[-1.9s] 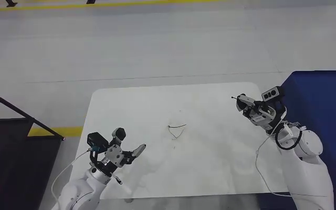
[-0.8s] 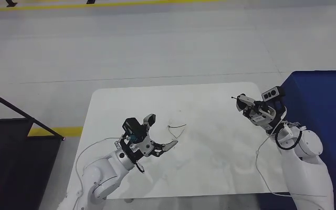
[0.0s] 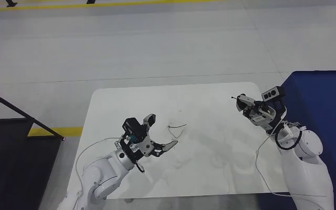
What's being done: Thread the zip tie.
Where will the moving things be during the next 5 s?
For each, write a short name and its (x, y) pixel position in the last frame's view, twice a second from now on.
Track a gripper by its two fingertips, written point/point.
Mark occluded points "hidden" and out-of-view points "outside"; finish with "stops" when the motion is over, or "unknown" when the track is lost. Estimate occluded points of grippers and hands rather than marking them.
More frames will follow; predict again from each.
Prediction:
black zip tie: (242, 101) (242, 101) (242, 101) (242, 101) (242, 101) (239, 101) (238, 101) (237, 101) (237, 101) (245, 100) (250, 99)
robot's left gripper: (154, 114)/(179, 144) (154, 114)/(179, 144) (154, 114)/(179, 144) (154, 114)/(179, 144) (154, 114)/(179, 144) (155, 115)/(180, 145) (156, 114)/(181, 142) (156, 114)/(181, 143) (163, 112)/(188, 144) (166, 107)/(191, 138) (161, 105)/(187, 134)
robot's right gripper: (238, 96)/(237, 96) (238, 96)/(237, 96) (238, 96)/(237, 96) (238, 96)/(237, 96) (238, 96)/(237, 96) (237, 96)/(237, 96) (233, 96)/(233, 96) (233, 96)/(233, 96) (233, 96)/(233, 96) (242, 96)/(242, 96) (246, 95)/(246, 95)

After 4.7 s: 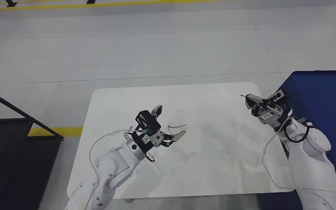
robot's left gripper: (161, 105)/(187, 134) (161, 105)/(187, 134) (161, 105)/(187, 134) (161, 105)/(187, 134) (166, 105)/(192, 136) (179, 100)/(204, 134) (182, 104)/(205, 138) (183, 104)/(206, 138) (207, 86)/(226, 122) (201, 88)/(218, 120) (190, 105)/(202, 133)

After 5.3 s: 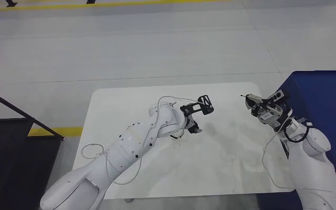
robot's left gripper: (190, 105)/(202, 133) (174, 111)/(186, 135) (180, 121)/(184, 132) (176, 122)/(179, 131) (177, 121)/(180, 129) (182, 123)/(183, 128) (177, 119)/(179, 124) (179, 126)/(180, 128) (183, 122)/(183, 123) (185, 115)/(186, 115) (183, 118)/(183, 118)
robot's right gripper: (246, 95)/(246, 95) (246, 95)/(246, 95) (246, 95)/(246, 95) (246, 95)/(246, 95) (246, 95)/(246, 95) (246, 95)/(246, 95) (246, 95)/(246, 95) (246, 95)/(246, 95) (246, 95)/(246, 95) (246, 95)/(246, 95) (253, 89)/(253, 90)

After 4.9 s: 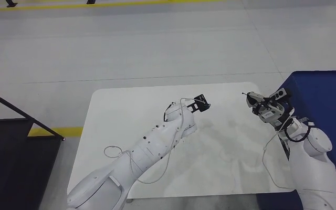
black zip tie: hidden (201, 133) (204, 133) (208, 147) (212, 150) (208, 146) (204, 155) (212, 162) (214, 165) (216, 164) (217, 163)
black zip tie: (252, 97) (267, 91) (267, 91) (256, 99) (253, 100) (236, 124) (231, 139) (234, 140) (229, 150) stops
robot's left gripper: (183, 115)/(183, 115) (202, 134)/(202, 134) (204, 135)/(204, 135) (209, 150)/(209, 150) (213, 153)/(213, 153) (209, 150)/(210, 150) (206, 157)/(206, 158) (213, 164)/(214, 164) (215, 169)/(216, 169) (219, 167)/(219, 167) (219, 166)/(219, 166)
robot's right gripper: (248, 92)/(248, 93) (263, 86)/(263, 86) (263, 86)/(263, 86) (253, 94)/(253, 94) (250, 96)/(250, 96) (231, 120)/(231, 120) (226, 137)/(226, 137) (228, 138)/(228, 138) (223, 148)/(223, 148) stops

